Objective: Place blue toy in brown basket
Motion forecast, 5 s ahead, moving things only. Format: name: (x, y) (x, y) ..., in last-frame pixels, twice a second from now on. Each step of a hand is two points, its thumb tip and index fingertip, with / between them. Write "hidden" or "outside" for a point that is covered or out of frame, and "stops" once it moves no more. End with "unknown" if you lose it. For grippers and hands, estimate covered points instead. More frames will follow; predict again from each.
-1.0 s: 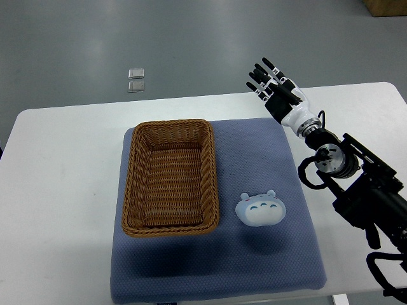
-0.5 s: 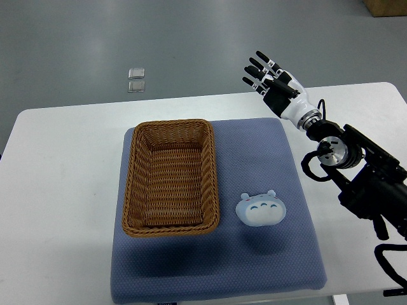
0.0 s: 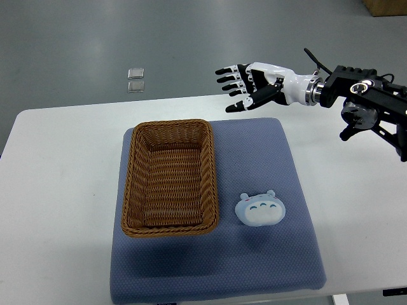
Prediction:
blue plush toy: (261, 210) (261, 210) (261, 210) (261, 210) (260, 209) (259, 205) (264, 196) (221, 150) (167, 149) (168, 167) (172, 174)
five-fingered robot hand: (227, 110)/(217, 80) (251, 160)/(219, 133) (270, 192)/(232, 166) (274, 209)/(239, 182) (278, 221)/(245, 194) (277, 222)/(248, 192) (275, 206)/(257, 182) (230, 159)/(215, 135) (175, 158)/(161, 135) (175, 176)/(160, 156) (179, 179)/(158, 155)

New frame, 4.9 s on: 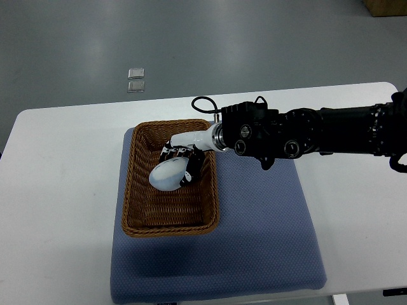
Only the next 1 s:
five-fingered robot hand: (181, 185)/(160, 163) (170, 154)/(149, 122) (198, 85)/(194, 59)

